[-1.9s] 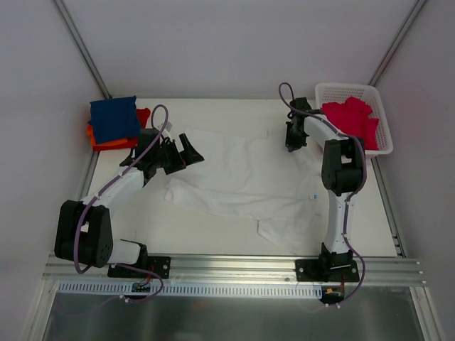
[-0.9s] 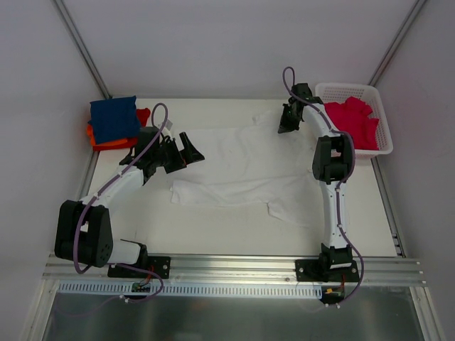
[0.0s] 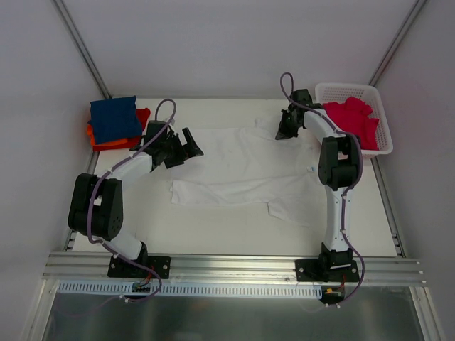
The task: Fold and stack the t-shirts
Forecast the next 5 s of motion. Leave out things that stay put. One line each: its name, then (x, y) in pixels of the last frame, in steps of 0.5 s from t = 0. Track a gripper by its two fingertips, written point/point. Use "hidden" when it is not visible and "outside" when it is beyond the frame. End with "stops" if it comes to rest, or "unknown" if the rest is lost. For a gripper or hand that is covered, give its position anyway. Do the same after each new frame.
robot's left gripper: (184, 161)/(202, 152) (171, 147)/(189, 137) (167, 137)/(184, 126) (172, 128)/(187, 118) (172, 131)/(186, 121) (180, 129)/(181, 128) stops
robot's right gripper: (277, 138)/(277, 138) (279, 118)/(282, 119) (279, 116)/(281, 117) (278, 113)/(280, 114) (277, 112)/(279, 113) (281, 109)/(283, 109) (279, 117)/(284, 121) (279, 116)/(286, 121) (272, 116)/(282, 115) (277, 106)/(289, 103) (281, 108)/(295, 107)

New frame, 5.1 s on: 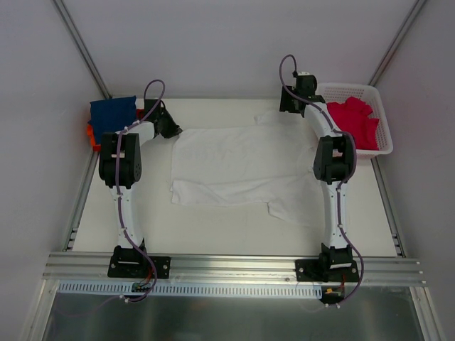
robot's right gripper: (282, 108)/(296, 109) (282, 115)/(293, 120) (277, 119)/(287, 125) (275, 120)/(284, 126) (271, 130)/(280, 136) (271, 119)/(281, 123) (286, 121)/(296, 125) (286, 123)/(296, 128) (285, 128)/(286, 128) (285, 128)/(285, 128) (294, 110)/(294, 110)

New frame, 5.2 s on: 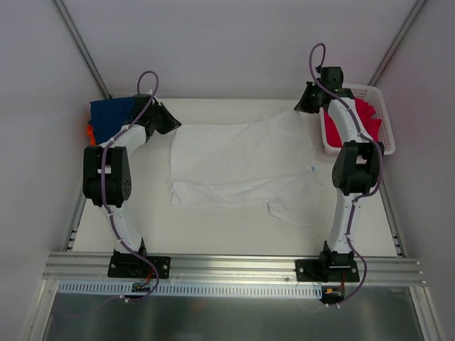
white t-shirt: (250, 167) (249, 174) (248, 180) (248, 183) stops
robot's left gripper: (180, 124)/(181, 124) (178, 135)/(178, 134) (177, 147)/(177, 147) (177, 156)/(178, 156) (178, 169)/(178, 168) (171, 172)/(187, 161) (169, 172)/(186, 160) (167, 178)/(184, 167) (168, 201)/(186, 191) (162, 209)/(182, 199) (161, 210)/(180, 201)
robot's right gripper: (296, 109)/(296, 109) (302, 124)/(302, 124) (302, 146)/(302, 146) (300, 162)/(300, 162) (300, 172)/(300, 172) (301, 173)/(307, 176) (293, 165)/(299, 167) (290, 181)/(296, 182) (295, 198)/(302, 200) stops

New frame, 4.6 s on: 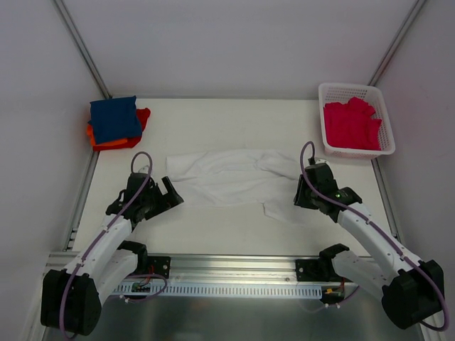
robot's left gripper: (161, 210)/(182, 199) (162, 209)/(178, 201) (166, 208)/(175, 204) (165, 205)/(173, 202) (170, 203)/(171, 202) (170, 202)/(170, 202) (170, 202)/(170, 202) (170, 202)/(170, 202) (170, 202)/(170, 202) (169, 196)/(170, 195) (166, 188)/(167, 188)
robot's right gripper: (295, 200)/(302, 201) (296, 200)/(302, 201) (297, 211)/(304, 212) (295, 211)/(302, 212) (294, 217)/(304, 219) (300, 222)/(309, 226) (303, 229)/(312, 234) (301, 225)/(309, 229) (302, 221)/(302, 221) (302, 207)/(302, 207) (305, 191)/(305, 191)

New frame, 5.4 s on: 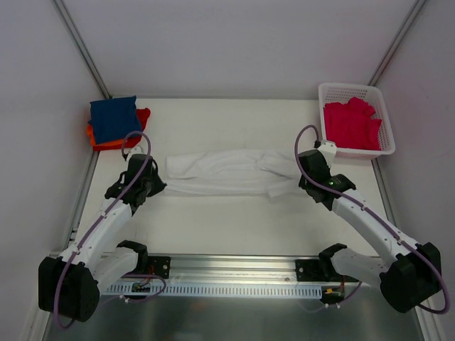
white t-shirt: (242, 174) (241, 173) (241, 171) (241, 170) (240, 170) (240, 170) (240, 170) (240, 169) (241, 167) (243, 165) (246, 161)
robot's left gripper: (161, 183)/(161, 183) (160, 176)/(161, 175) (161, 171)/(161, 170) (162, 165)/(162, 164) (154, 162)/(171, 152) (150, 158)/(171, 147) (163, 164)/(185, 154) (170, 171)/(191, 162) (172, 167)/(193, 158) (177, 172)/(198, 163) (195, 185)/(217, 179)
robot's right gripper: (310, 179)/(310, 179) (311, 160)/(311, 160) (305, 147)/(305, 147) (302, 148)/(302, 148) (299, 149)/(306, 150) (297, 145)/(308, 147) (281, 157)/(292, 158) (275, 167)/(286, 168) (270, 173)/(280, 174) (273, 163)/(283, 165) (269, 151)/(278, 153)

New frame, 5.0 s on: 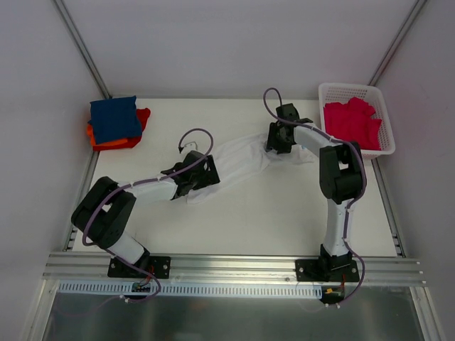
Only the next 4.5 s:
white t-shirt: (246, 161) (250, 164) (246, 165) (245, 168) (239, 171) (235, 172) stops
robot's left gripper: (196, 186)/(217, 180) (213, 198)/(235, 194) (240, 212)/(263, 209) (247, 222)/(269, 219) (231, 230)/(256, 228) (208, 221)/(235, 221) (186, 207)/(212, 203) (179, 218)/(204, 213) (189, 218)/(212, 213) (188, 218)/(211, 212)
robot's right gripper: (268, 151)/(278, 152) (265, 142)/(274, 144) (252, 129)/(260, 132) (245, 125)/(252, 129) (244, 126)/(251, 130) (249, 112)/(256, 116) (260, 125)/(269, 128) (260, 172)/(270, 172) (256, 199)/(266, 198) (238, 207)/(238, 207)

